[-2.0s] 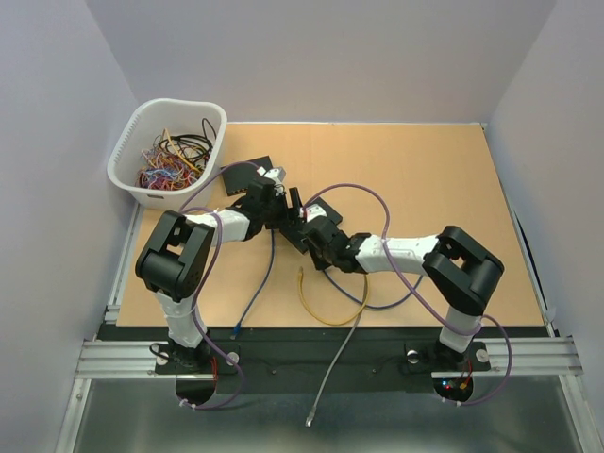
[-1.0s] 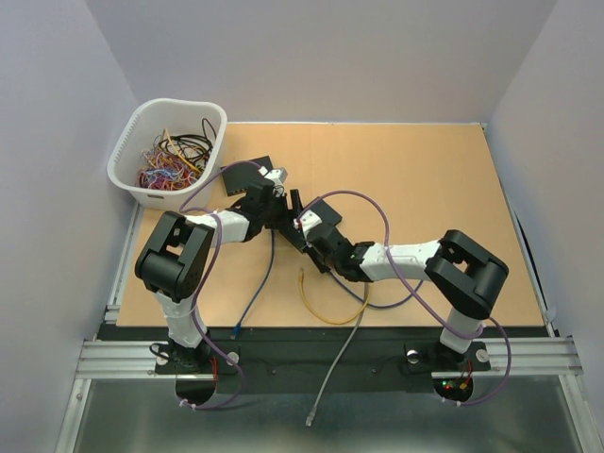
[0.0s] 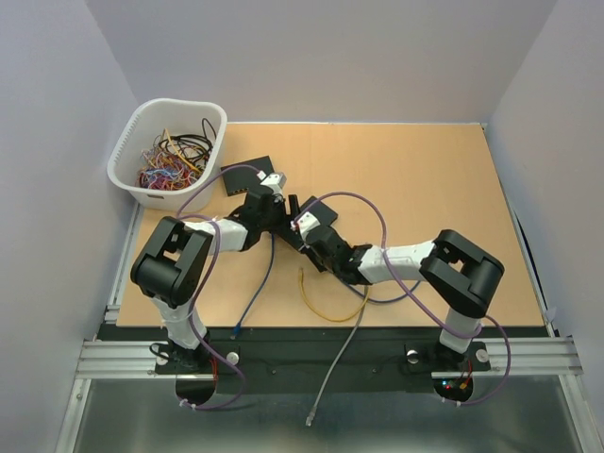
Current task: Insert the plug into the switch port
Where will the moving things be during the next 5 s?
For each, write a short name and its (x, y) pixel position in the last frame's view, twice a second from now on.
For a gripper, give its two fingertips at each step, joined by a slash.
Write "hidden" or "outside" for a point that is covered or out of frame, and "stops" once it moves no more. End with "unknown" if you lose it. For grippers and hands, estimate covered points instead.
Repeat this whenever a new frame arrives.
black network switch: (308, 225) (309, 225) (321, 229) (323, 232) (313, 228) stops
blue ethernet cable: (374, 301) (374, 299) (377, 298) (361, 301) (356, 300) (354, 302) stops
yellow ethernet cable: (340, 320) (341, 319) (343, 318) (336, 328) (329, 332) stops
robot's left gripper: (286, 223)/(306, 224) (286, 224)/(307, 227) (301, 224)/(320, 231) (312, 215)/(330, 222) (305, 211)/(323, 214) (300, 218)/(319, 216) (289, 227)/(309, 224) (283, 228)/(304, 224) stops
robot's right gripper: (314, 252)/(315, 251) (310, 253)/(312, 251) (316, 258)/(317, 256) (306, 255)/(307, 254) (296, 249)/(299, 247) (288, 245)/(301, 234) (346, 226)/(363, 223) (349, 251)/(359, 248) (348, 261)/(361, 257) (347, 267)/(356, 264) (348, 262)/(350, 262)

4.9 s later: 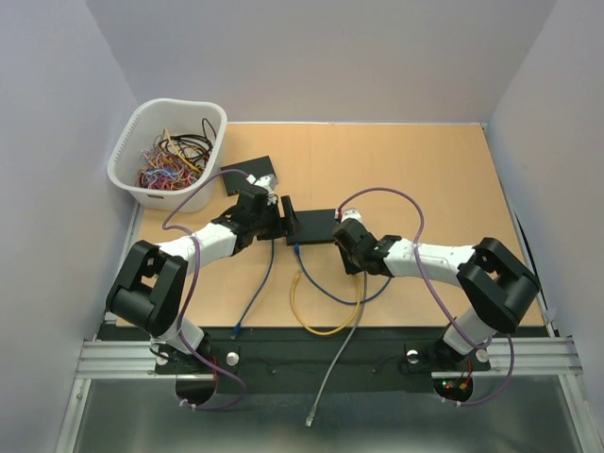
yellow ethernet cable: (327, 333) (324, 332) (335, 363) (348, 377) (365, 384) (360, 380) (334, 355) (337, 344) (334, 331) (333, 320) (336, 318)
robot's left gripper: (280, 231)/(301, 227) (280, 228)/(301, 226) (280, 220)/(301, 218) (281, 213)/(301, 212) (282, 215)/(301, 214) (283, 217)/(303, 216) (292, 201)/(312, 199) (297, 213)/(312, 214) (296, 210)/(309, 212) (308, 214)/(320, 215) (308, 213)/(315, 213)
robot's right gripper: (348, 264)/(351, 262) (348, 262)/(350, 262) (316, 277)/(317, 275) (308, 294)/(307, 292) (317, 307)/(316, 305) (315, 297)/(314, 295) (318, 272)/(319, 271) (317, 258)/(318, 257) (307, 243)/(308, 241) (308, 231)/(309, 230) (310, 231)/(311, 230)

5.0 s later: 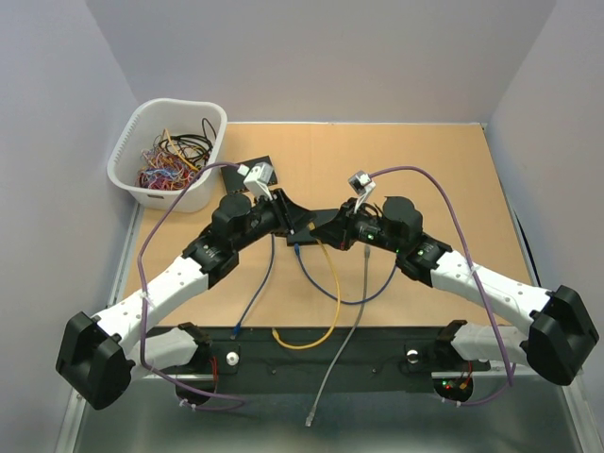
blue ethernet cable: (351, 303) (351, 303) (351, 303) (351, 303) (351, 303) (351, 303) (351, 303) (351, 303) (352, 303) (356, 306) (364, 307)
yellow ethernet cable: (336, 318) (334, 319) (328, 317) (328, 319) (327, 319) (327, 319) (333, 323) (343, 333) (347, 329) (345, 319) (347, 322)
grey ethernet cable: (348, 337) (348, 337) (348, 337) (348, 337) (348, 337) (348, 337) (348, 337) (348, 337) (350, 337) (356, 336) (361, 337)
robot's left gripper: (309, 212)/(314, 212) (310, 212)/(311, 212) (307, 215)/(309, 215) (308, 218)/(309, 218) (308, 218)/(309, 218) (308, 218)/(309, 218) (297, 216)/(317, 215) (292, 197)/(311, 194) (297, 208)/(314, 205) (294, 215)/(311, 213) (293, 217)/(309, 215)
robot's right gripper: (310, 232)/(311, 230) (307, 230)/(315, 224) (312, 227)/(319, 223) (306, 237)/(313, 232) (305, 233)/(311, 229) (306, 233)/(307, 232) (314, 237)/(315, 237) (336, 256)/(337, 255) (339, 259)/(341, 259) (335, 249)/(337, 248) (333, 254)/(334, 254)

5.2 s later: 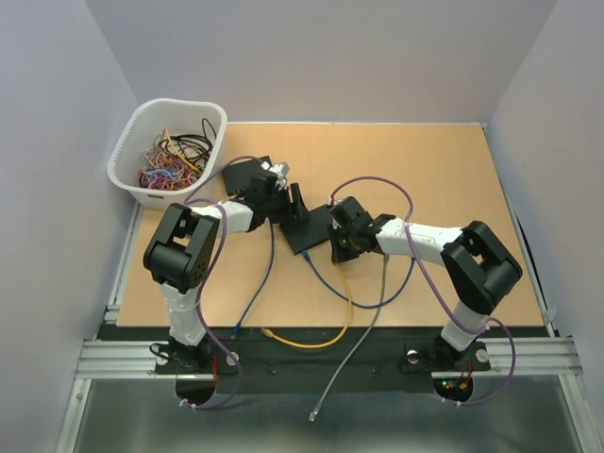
blue ethernet cable: (366, 307) (370, 308) (372, 307) (375, 305) (377, 291) (379, 278) (381, 278) (383, 279) (384, 283) stops
robot's left gripper: (293, 217)/(309, 215) (290, 223)/(306, 221) (289, 225)/(306, 223) (289, 225)/(305, 224) (288, 224)/(304, 223) (287, 224)/(304, 223) (289, 223)/(304, 224) (298, 224)/(313, 227) (303, 223)/(316, 227) (306, 221)/(319, 225) (310, 220)/(323, 226)
robot's right gripper: (333, 259)/(335, 259) (325, 256)/(327, 255) (325, 260)/(326, 260) (325, 256)/(327, 255) (323, 249)/(325, 248) (320, 254)/(322, 253) (322, 251)/(323, 250) (326, 254)/(328, 253) (329, 254)/(331, 253) stops

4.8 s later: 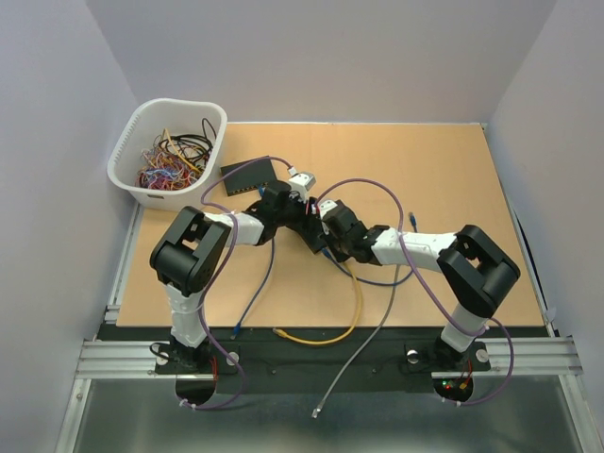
blue ethernet cable: (387, 284) (387, 284) (377, 281) (377, 284) (380, 287) (380, 287) (380, 287) (380, 286) (380, 286) (380, 286) (379, 295)
yellow ethernet cable: (357, 318) (356, 316) (345, 308) (348, 312) stops
grey ethernet cable: (371, 337) (371, 337) (371, 337) (371, 337) (371, 337) (371, 337) (370, 337) (365, 333) (370, 325) (364, 309) (363, 305)
robot's left gripper: (310, 220)/(323, 226) (312, 216)/(325, 221) (304, 203)/(317, 206) (300, 208)/(313, 209) (299, 215)/(312, 215) (297, 217)/(310, 217) (297, 217)/(310, 218) (297, 217)/(310, 218) (295, 218)/(309, 218) (291, 207)/(305, 207) (287, 201)/(301, 201)
robot's right gripper: (331, 251)/(332, 250) (331, 250)/(332, 249) (319, 240)/(320, 239) (315, 231)/(325, 226) (354, 220)/(371, 220) (393, 245)/(405, 249) (397, 258)/(409, 261) (402, 264)/(406, 265) (393, 253)/(395, 254) (348, 226)/(349, 226) (328, 231)/(329, 230)

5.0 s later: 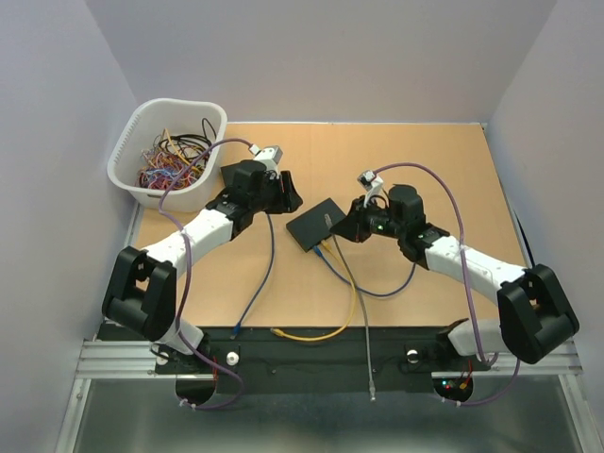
blue ethernet cable: (379, 294) (378, 310) (379, 311) (378, 308) stops
grey ethernet cable: (363, 306) (361, 301) (362, 226) (386, 211) (413, 267) (406, 335) (394, 331) (387, 328) (382, 323) (378, 319) (375, 317)
robot's left gripper: (287, 201)/(302, 201) (284, 205)/(298, 205) (283, 197)/(297, 197) (280, 194)/(295, 194) (280, 195)/(295, 195) (285, 200)/(300, 199) (295, 197)/(312, 196) (299, 203)/(314, 203) (303, 206)/(317, 206) (303, 211)/(317, 211) (302, 212)/(316, 212)
robot's right gripper: (329, 230)/(330, 229) (330, 229)/(330, 227) (351, 163)/(352, 161) (392, 147)/(394, 146) (396, 192)/(398, 192) (382, 242)/(384, 242) (367, 245)/(369, 245) (356, 250)/(358, 250) (343, 242)/(344, 242) (341, 241)/(342, 241) (336, 241)/(338, 241)

